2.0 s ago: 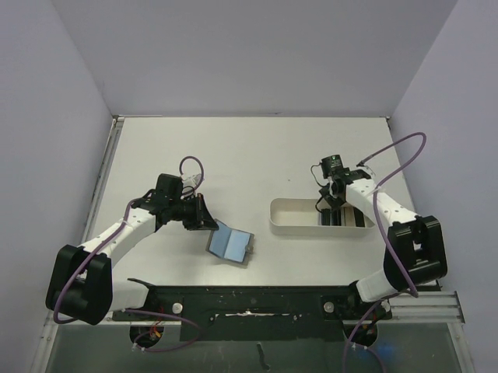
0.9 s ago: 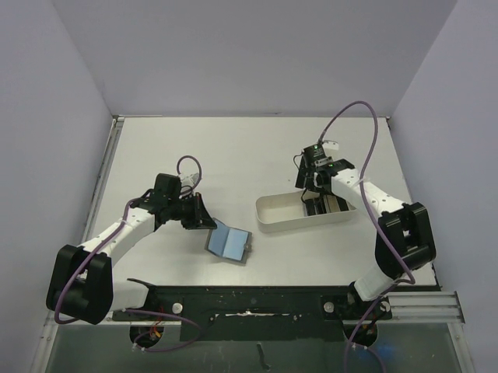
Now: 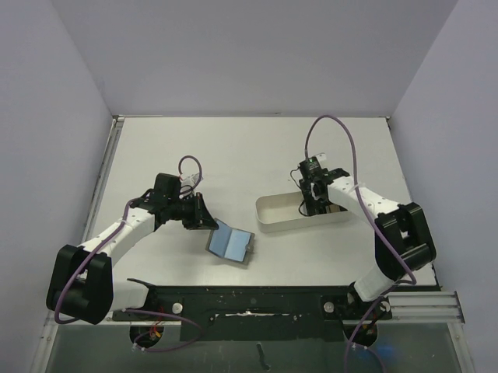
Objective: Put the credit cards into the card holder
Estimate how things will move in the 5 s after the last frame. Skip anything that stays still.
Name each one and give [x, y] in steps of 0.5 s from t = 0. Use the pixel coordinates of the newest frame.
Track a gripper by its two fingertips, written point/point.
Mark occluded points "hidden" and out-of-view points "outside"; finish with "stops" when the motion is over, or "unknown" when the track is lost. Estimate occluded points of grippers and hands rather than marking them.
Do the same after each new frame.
white oblong tray: [307, 211] [307, 211] [307, 206] [314, 205] [315, 206] [315, 206] [317, 206] [320, 206] [323, 206] [326, 205] [328, 203]
robot's right gripper: [319, 205]/[342, 200] [314, 208]/[338, 201] [321, 205]/[343, 198] [334, 204]/[355, 198] [338, 207]/[359, 202] [345, 204]/[361, 201] [351, 204]/[360, 203] [354, 205]/[359, 205] [357, 203]/[361, 203] [360, 198]/[361, 198] [356, 196]/[356, 196]

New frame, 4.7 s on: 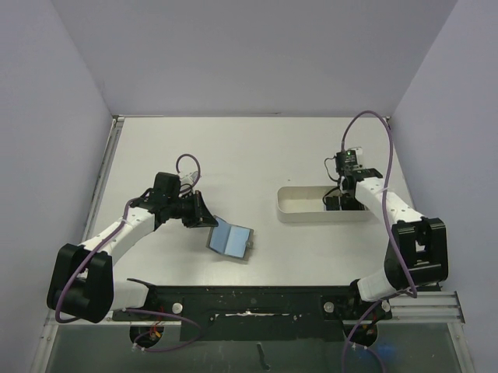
black credit card: hidden hidden hidden hidden [238, 228] [239, 234] [239, 239] [237, 242] [235, 244] stops
robot's left gripper: [218, 224]/[218, 224] [221, 222]/[221, 222] [220, 230]/[220, 230] [215, 238]/[217, 236] [212, 239]/[213, 238] [214, 239]/[214, 239] [213, 242]/[213, 242] stops
robot's right gripper: [360, 198]/[360, 198] [345, 192]/[345, 192] [294, 188]/[294, 188] [256, 214]/[256, 214] [241, 228]/[241, 228] [244, 235]/[244, 235] [241, 237]/[241, 237] [241, 240]/[241, 240] [238, 243]/[238, 243] [237, 244]/[238, 244] [236, 248]/[242, 248]

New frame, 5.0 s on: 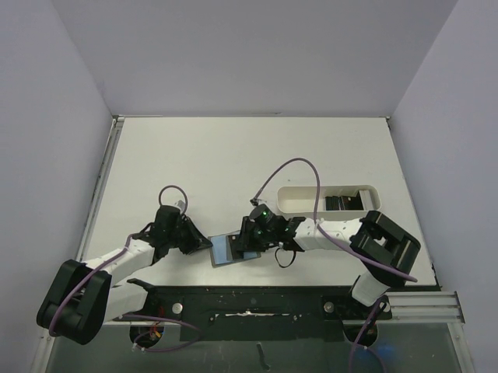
black credit card: [235, 247] [230, 248] stops
robot's right gripper: [236, 248]/[241, 248] [231, 247]/[238, 246] [228, 248]/[235, 247] [226, 248]/[231, 247] [228, 243]/[240, 241] [250, 221]/[262, 221] [310, 194]/[324, 197] [352, 195]/[368, 196] [355, 200]/[369, 200] [361, 203]/[371, 201] [364, 200]/[367, 200]

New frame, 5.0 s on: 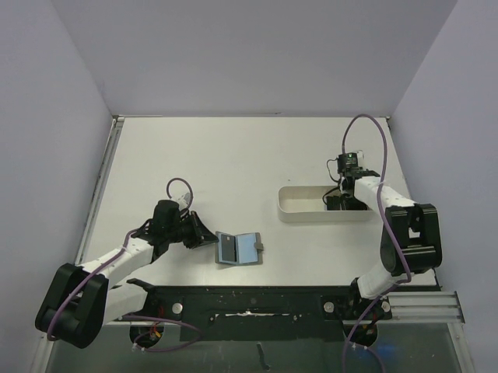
robot's right gripper: [364, 200]/[368, 200] [365, 197]/[366, 197] [359, 192]/[360, 192] [358, 193]/[359, 193] [366, 197]/[366, 197] [367, 197]/[367, 197] [367, 196]/[367, 196] [368, 194]/[368, 194] [364, 195]/[375, 195] stops

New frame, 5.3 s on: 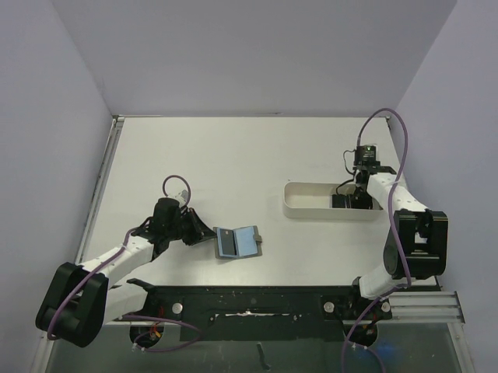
black credit card: [363, 201] [361, 200] [361, 200] [363, 200] [363, 200] [363, 200] hidden [281, 183] [265, 188] [238, 198] [233, 203]
robot's left gripper: [216, 235]/[216, 235] [215, 235]/[216, 235] [212, 231]/[217, 228] [212, 231]/[217, 227] [212, 231]/[217, 228] [212, 231]/[217, 228] [212, 229]/[218, 225] [219, 208]/[227, 205] [228, 205]/[232, 202] [230, 205]/[232, 204] [231, 210]/[231, 210]
robot's right gripper: [371, 195]/[372, 195] [367, 191]/[367, 191] [363, 189]/[363, 189] [369, 192]/[369, 192] [369, 197]/[369, 197] [371, 197]/[371, 197] [370, 188]/[370, 188] [323, 182]/[323, 182] [266, 190]/[266, 190] [246, 199]/[246, 199] [241, 203]/[241, 203]

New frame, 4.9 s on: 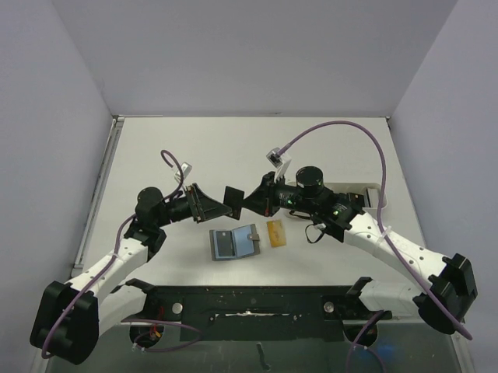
black credit card: [233, 203] [232, 205] [226, 223] [225, 232] [225, 239] [226, 242] stops
gold credit card: [276, 233] [289, 233] [290, 234] [290, 234] [290, 234] [290, 234] [290, 234] [290, 234] [290, 234] hidden hidden
robot's left gripper: [231, 209]/[232, 209] [229, 214]/[229, 214] [223, 231]/[223, 231] [223, 240]/[223, 240] [224, 247]/[224, 247] [225, 247]/[225, 247] stops
robot's right gripper: [241, 203]/[241, 203] [244, 206]/[250, 204] [253, 220]/[263, 219] [244, 230]/[253, 229] [251, 236]/[256, 236] [251, 240]/[257, 240] [244, 236]/[253, 235] [242, 231]/[253, 229] [240, 231]/[245, 230] [250, 243]/[252, 243] [250, 243]/[252, 243]

